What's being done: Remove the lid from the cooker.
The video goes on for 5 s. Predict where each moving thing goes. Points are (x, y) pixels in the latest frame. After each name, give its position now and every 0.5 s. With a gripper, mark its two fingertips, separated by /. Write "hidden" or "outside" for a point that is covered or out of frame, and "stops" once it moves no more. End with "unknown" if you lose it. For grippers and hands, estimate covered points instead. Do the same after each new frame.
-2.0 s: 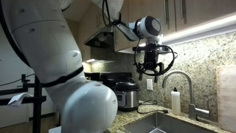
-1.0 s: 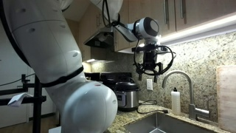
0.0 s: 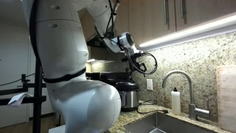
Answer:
gripper: (145, 77)/(133, 80) (137, 73)/(127, 77) (132, 70)/(124, 75) (131, 71)/(123, 76) (129, 71)/(123, 78) (132, 74)/(127, 80) (129, 74)/(125, 80) (128, 76)/(125, 81) (126, 79)/(125, 80) (125, 79)/(125, 80) (126, 78)/(125, 78)

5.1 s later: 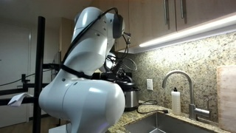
gripper: (126, 77)/(125, 78) (126, 77)/(126, 77) (126, 76)/(126, 76) (128, 78)/(128, 79) stops

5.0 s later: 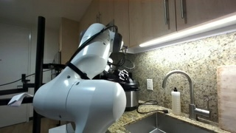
black cooker lid: (126, 84) (127, 84) (127, 85) (126, 84) (126, 83) (126, 82) (127, 78) (125, 78) (123, 79) (124, 79) (125, 80)
gripper: (130, 78)/(130, 79) (130, 77)/(129, 80) (132, 77)/(131, 80) (130, 78)/(130, 79) (130, 78)/(129, 78) (130, 76)/(130, 77) (131, 72)/(130, 73) (129, 73)/(129, 74) (126, 72)/(126, 73) stops

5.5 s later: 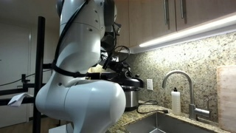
black cooker lid: (127, 81) (127, 82) (128, 85) (136, 85) (146, 85) (162, 86) (169, 92) (186, 97) (220, 100) (228, 97) (230, 101)
gripper: (132, 72)/(131, 74) (132, 73)/(131, 74) (131, 73)/(131, 75) (140, 74)/(139, 76) (150, 73)/(150, 75) (166, 69)/(166, 71) (168, 72)/(168, 75) (186, 78)/(185, 80) (235, 73)/(234, 77) outside outside

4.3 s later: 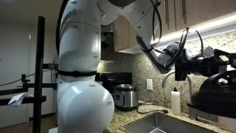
black cooker lid: (227, 97) (229, 97) (230, 110) hidden hidden hidden hidden hidden hidden hidden hidden

